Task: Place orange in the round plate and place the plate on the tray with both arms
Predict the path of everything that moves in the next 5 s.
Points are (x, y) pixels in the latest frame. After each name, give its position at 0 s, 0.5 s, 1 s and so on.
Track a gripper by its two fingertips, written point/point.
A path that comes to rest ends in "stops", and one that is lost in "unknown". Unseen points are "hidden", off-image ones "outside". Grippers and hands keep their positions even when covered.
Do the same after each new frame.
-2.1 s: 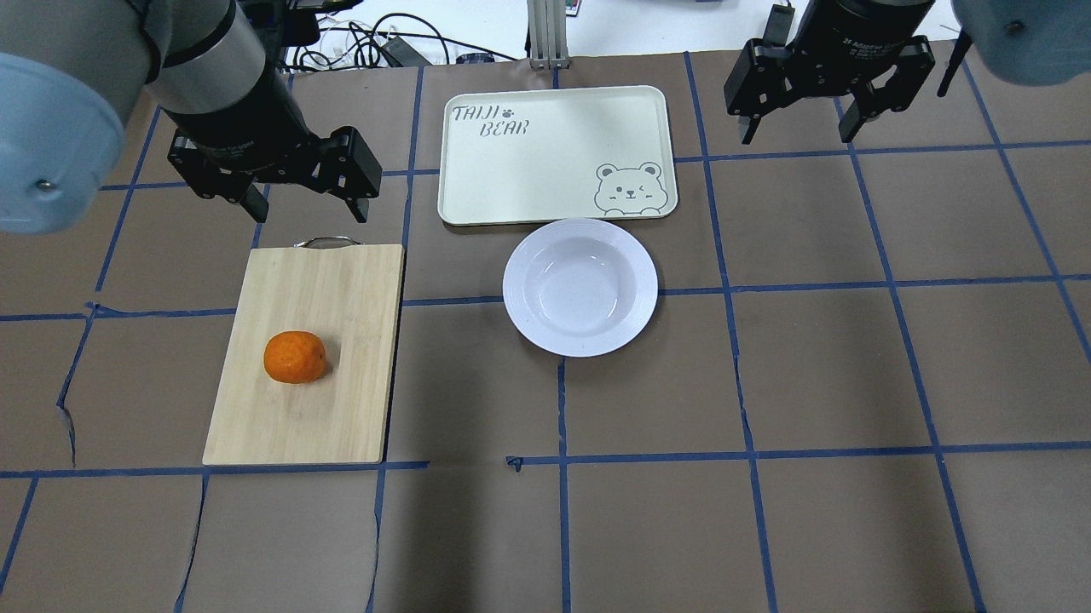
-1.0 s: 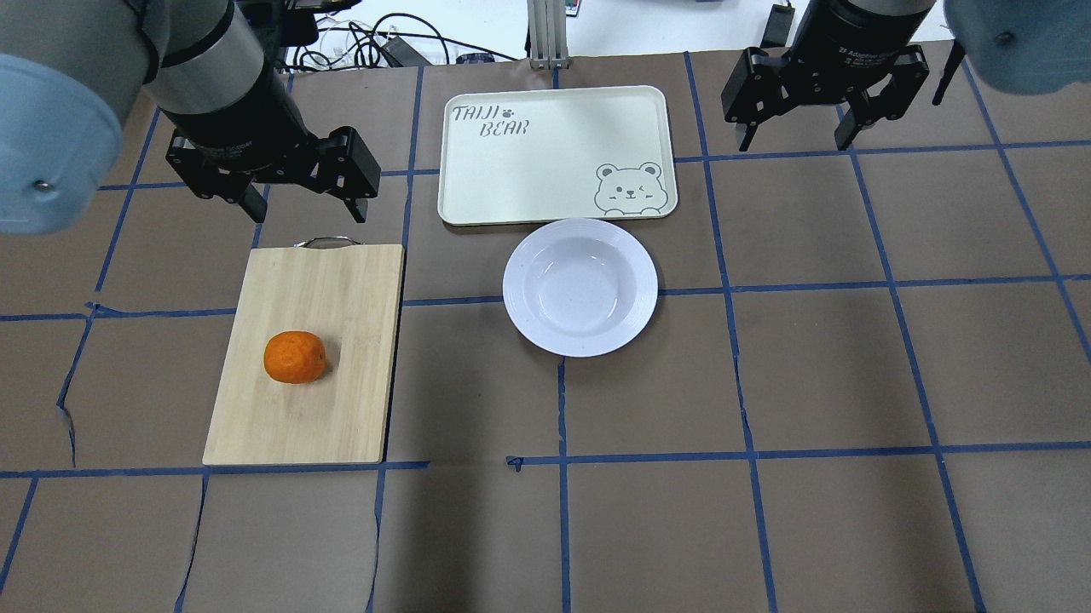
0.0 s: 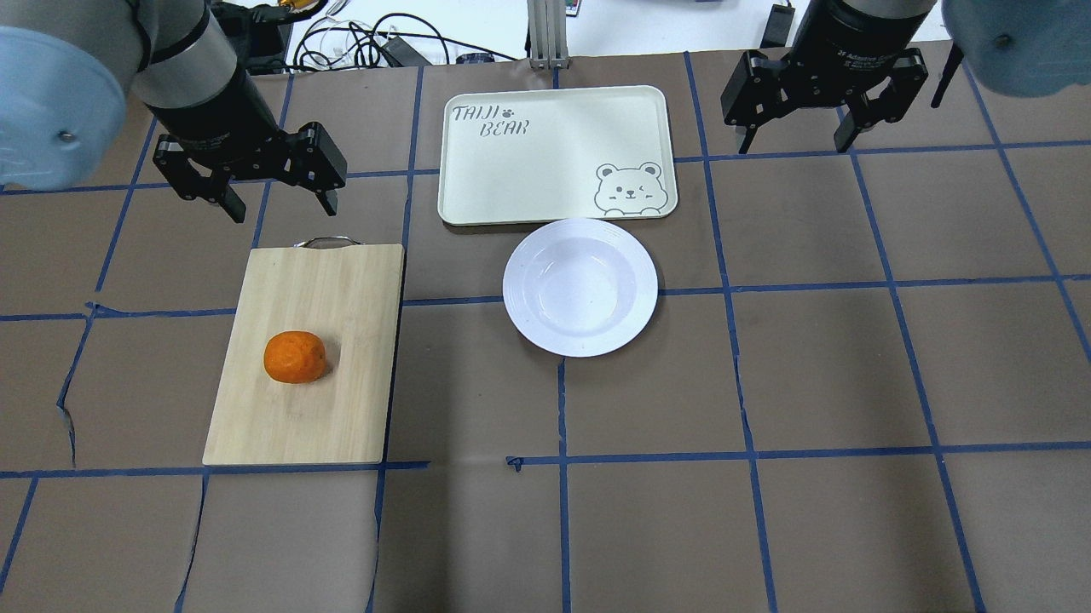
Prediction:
orange: (295, 358) (295, 358) (295, 358) (295, 358) (301, 341) (313, 295) (425, 265) (527, 277) (546, 280) (563, 282) (578, 284)
robot's left gripper: (246, 217)/(329, 210) (251, 274)/(324, 271) (252, 321)/(319, 319) (261, 341)/(324, 342) (274, 350)/(320, 352) (284, 293)/(333, 290) (403, 264)/(451, 253) (527, 277)/(573, 265) (547, 282)/(597, 270) (471, 232)/(539, 219) (359, 230)/(447, 217)
robot's right gripper: (745, 147)/(834, 147) (745, 147)/(835, 146) (745, 147)/(834, 147) (744, 148)/(834, 147) (744, 149)/(833, 148) (744, 149)/(833, 148) (743, 152)/(833, 151) (742, 159)/(831, 158) (744, 160)/(833, 159) (746, 132)/(837, 133) (745, 114)/(836, 116)

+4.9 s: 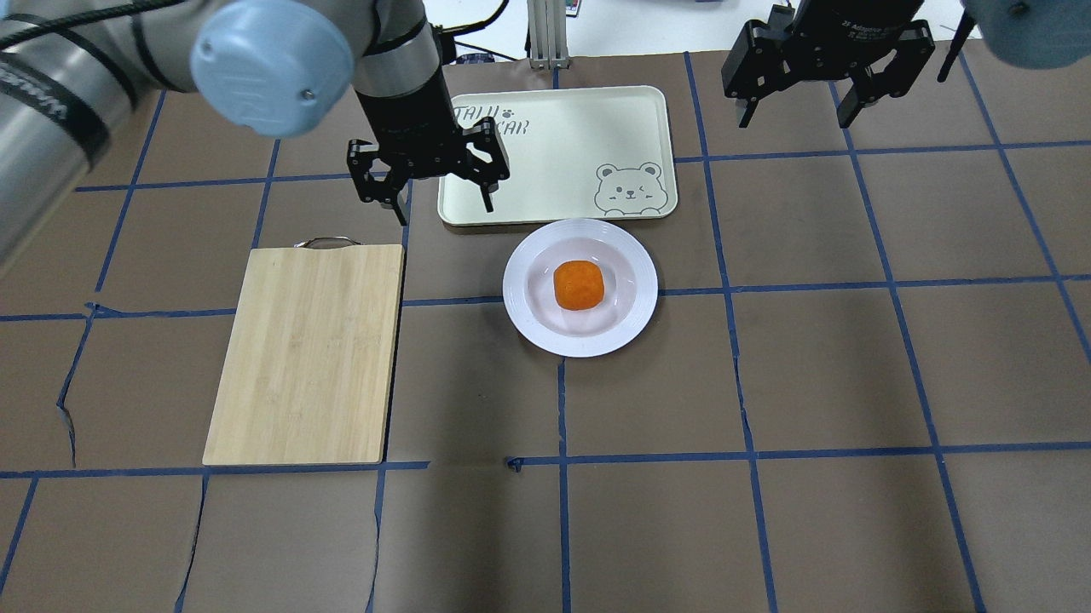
orange: (578, 284) (578, 284) (578, 284) (578, 284) (578, 284) (578, 284) (578, 284) (578, 284) (574, 284) (564, 282) (563, 256)
white round plate: (580, 288) (580, 288) (580, 288) (580, 288) (580, 288) (580, 288) (580, 288) (580, 288) (577, 287) (571, 284) (571, 259)
robot's left gripper: (372, 226)/(457, 212) (332, 207)/(419, 201) (283, 205)/(370, 196) (266, 205)/(354, 196) stops
robot's right gripper: (747, 113)/(839, 114) (679, 132)/(754, 144) (632, 182)/(683, 207) (625, 197)/(657, 225) (630, 236)/(658, 258) (640, 247)/(663, 271) (633, 265)/(654, 292) (620, 278)/(640, 302) (617, 287)/(630, 303) (620, 293)/(621, 295) (622, 273)/(624, 276)

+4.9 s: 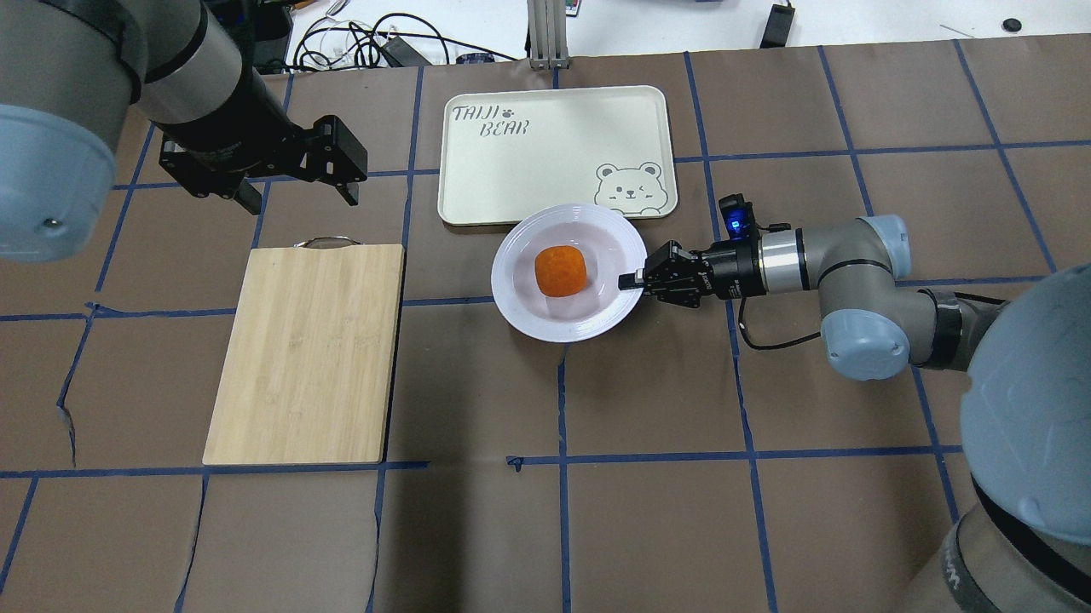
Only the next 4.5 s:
orange: (561, 271) (570, 185) (579, 103) (578, 116) (570, 132) (562, 143) stops
white round plate: (569, 272) (580, 197) (590, 124) (589, 128) (580, 140) (577, 151) stops
robot's right gripper: (622, 282)/(623, 284) (631, 190)/(632, 193) (638, 137)/(639, 140) (635, 142)/(636, 144) (628, 152)/(629, 155) (622, 159)/(624, 163) (626, 137)/(639, 164) (659, 106)/(689, 134) (706, 116)/(761, 134) (705, 157)/(783, 154)

